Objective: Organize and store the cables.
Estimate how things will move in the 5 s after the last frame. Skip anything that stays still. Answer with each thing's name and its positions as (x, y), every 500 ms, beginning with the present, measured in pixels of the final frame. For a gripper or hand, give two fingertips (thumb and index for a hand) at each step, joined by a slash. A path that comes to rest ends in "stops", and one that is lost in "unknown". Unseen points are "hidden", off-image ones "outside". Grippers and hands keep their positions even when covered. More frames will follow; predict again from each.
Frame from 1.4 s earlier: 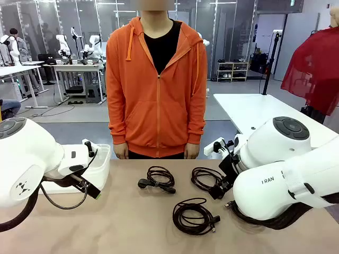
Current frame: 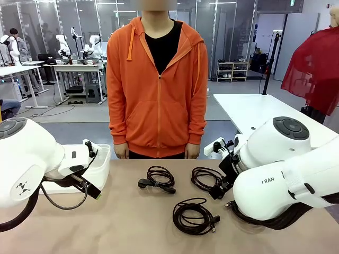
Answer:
hand on the right: (186, 158)/(190, 160) (185, 158)/(189, 160) (185, 158)/(189, 160) (185, 158)/(189, 160) (185, 158)/(189, 160) (185, 158)/(188, 160) (184, 158)/(188, 160) (183, 155)/(186, 158) (179, 148)/(182, 152) (194, 152)/(198, 157) (195, 163)/(200, 167)
robot's left gripper: (97, 197)/(80, 185) (98, 188)/(81, 176) (66, 149)/(48, 139) (41, 114)/(22, 105) (35, 108)/(14, 99) (34, 108)/(14, 99) (34, 108)/(14, 99) (34, 108)/(14, 99) (30, 105)/(9, 97) outside outside
robot's right gripper: (230, 182)/(213, 195) (229, 170)/(212, 183) (234, 135)/(216, 147) (253, 98)/(233, 108) (263, 92)/(243, 102) (262, 92)/(241, 102) (262, 92)/(241, 102) (262, 92)/(241, 102) (270, 90)/(248, 99) outside/(318, 103) outside/(327, 115)

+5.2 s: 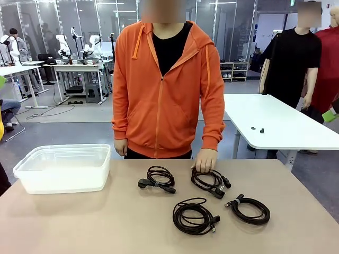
black power cord: (210, 182) (206, 162) (202, 141) (205, 118) (209, 110) (223, 107) (236, 99) (246, 93) (243, 93) (231, 94) (220, 95)
hand on the left: (126, 154)/(122, 156) (133, 155)/(130, 156) (146, 152)/(143, 154) (180, 134)/(178, 139) (200, 103)/(202, 116) (224, 99)/(226, 107) (237, 95)/(237, 102) (244, 90)/(242, 99) (241, 83)/(241, 90) (234, 80)/(237, 87) (227, 77)/(232, 84)
hand on the right: (192, 168)/(198, 171) (195, 149)/(200, 152) (200, 130)/(202, 133) (215, 105)/(211, 107) (215, 94)/(211, 99) (226, 95)/(224, 101) (242, 90)/(238, 94) (252, 85)/(248, 88) (245, 81)/(243, 87) (241, 79)/(240, 86) (237, 78)/(236, 86)
robot's left gripper: (0, 85)/outside (1, 86)/outside (1, 86)/outside (1, 86)/outside (36, 103)/(16, 89) (59, 111)/(49, 92) (60, 112)/(51, 93) (101, 133)/(104, 112) (129, 139)/(136, 121) (137, 150)/(141, 134) (144, 161)/(146, 146)

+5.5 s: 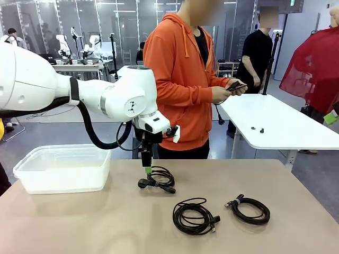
black power cord with grey strap: (157, 180) (157, 180) (157, 180) (157, 180) (157, 180) (157, 180) (156, 179) (157, 171) (157, 159) (137, 148) (113, 137)
black power cord: (230, 95) (235, 94) (241, 92) (239, 85) (245, 76) (242, 85) (233, 94) (229, 97) (222, 102) (224, 100) (226, 95)
hand on the left: (228, 89)/(231, 94) (229, 95)/(235, 101) (227, 100)/(232, 106) (233, 95)/(234, 100) (240, 73)/(243, 77) (243, 80)/(248, 82) (240, 86)/(243, 89) (237, 91)/(239, 94) (230, 98)/(232, 103) (231, 100)/(231, 106) (234, 100)/(232, 107)
hand on the right: (243, 84)/(245, 88) (253, 81)/(250, 89) (261, 72)/(268, 77) (250, 62)/(251, 67) (248, 63)/(249, 68) (248, 70)/(242, 75) (247, 79)/(242, 83) (243, 82)/(237, 87) (235, 91)/(231, 95) (235, 88)/(231, 92) (235, 80)/(232, 85)
robot's left gripper: (148, 172)/(151, 158) (149, 178)/(152, 164) (154, 185)/(157, 171) (155, 187)/(158, 173) (156, 190)/(158, 178) (154, 194)/(156, 186) (154, 192)/(155, 190) (155, 183)/(155, 181) (155, 168)/(155, 166) (149, 151)/(150, 149) (118, 138)/(120, 136)

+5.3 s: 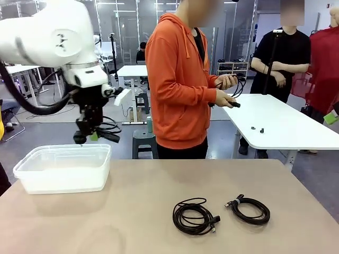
black power cord with grey strap: (98, 131) (95, 135) (89, 133) (55, 127) (39, 131) (38, 138) (38, 145) (39, 151) (45, 158) (45, 173) (48, 177)
black power cord: (228, 93) (233, 93) (235, 95) (234, 98) (231, 99) (226, 100) (220, 101) (221, 98) (222, 98) (223, 100) (228, 101)
hand on the left: (235, 100)/(233, 107) (240, 94)/(237, 101) (245, 96)/(242, 102) (245, 90)/(244, 96) (243, 89)/(244, 95) (240, 89)/(241, 94) (236, 89)/(238, 93) (237, 86)/(238, 92) (239, 86)/(238, 92) (241, 92)/(241, 97) (243, 97)/(243, 101)
hand on the right: (235, 75)/(233, 81) (245, 79)/(242, 84) (241, 81)/(242, 87) (243, 83)/(239, 87) (242, 84)/(237, 88) (237, 86)/(233, 91) (232, 88)/(229, 94) (232, 86)/(228, 92) (233, 86)/(229, 93) (233, 89)/(230, 95) (234, 90)/(232, 96)
robot's left gripper: (94, 142)/(96, 140) (91, 146)/(93, 144) (88, 144)/(90, 142) (44, 137)/(47, 134) (31, 143)/(34, 140) (35, 148)/(38, 145) (32, 155)/(35, 153) (33, 161)/(36, 158) (40, 167)/(42, 165) (36, 169)/(43, 162) (32, 166)/(41, 157)

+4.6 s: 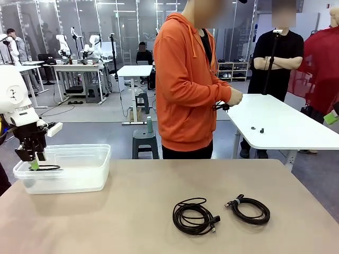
black power cord: (224, 101) (229, 101) (229, 100) (231, 100) (232, 100) (233, 98) (234, 95) (236, 94) (228, 94) (215, 95) (210, 99)
hand on the left: (241, 94)/(242, 98) (243, 97)/(244, 102) (241, 96)/(242, 101) (244, 98)/(246, 102) (245, 103)/(247, 108) (255, 121)/(258, 122) (255, 121)/(258, 121) (241, 94)/(244, 97) (226, 83)/(229, 86) (211, 85)/(213, 88) (206, 87)/(207, 92)
hand on the right: (233, 89)/(230, 95) (234, 91)/(233, 96) (234, 92)/(233, 97) (237, 92)/(236, 98) (238, 93)/(239, 98) (242, 90)/(242, 96) (245, 87)/(242, 92) (246, 81)/(239, 86) (236, 79)/(229, 83) (220, 80)/(215, 83) (216, 84)/(210, 86)
robot's left gripper: (34, 169)/(43, 160) (32, 166)/(41, 157) (32, 167)/(42, 158) (32, 167)/(42, 158) (32, 167)/(42, 158) (29, 151)/(38, 143) (15, 156)/(23, 146) (9, 163)/(17, 151) (9, 163)/(17, 151) outside/(2, 149) outside

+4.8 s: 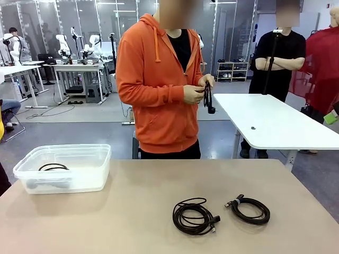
black power cord: (209, 97) (213, 101) (218, 103) (224, 103) (228, 104) (228, 104) (228, 102) (227, 99) (226, 97) (225, 97) (222, 97)
hand on the left: (203, 88)/(204, 92) (209, 87)/(211, 91) (216, 84)/(219, 89) (221, 85)/(226, 90) (225, 88)/(230, 93) (230, 89)/(234, 95) (232, 90)/(237, 96) (233, 93)/(236, 98) (233, 86)/(238, 90) (231, 82)/(238, 87) (229, 83)/(235, 87)
hand on the right: (212, 83)/(207, 86) (220, 85)/(214, 87) (228, 88)/(222, 89) (233, 89)/(228, 90) (238, 90)/(232, 91) (238, 90)/(233, 90) (239, 89)/(234, 88) (240, 89)/(235, 88) (236, 85)/(237, 93) (234, 86)/(235, 93) (232, 85)/(233, 92)
robot's left gripper: outside (6, 156)/(6, 144) stops

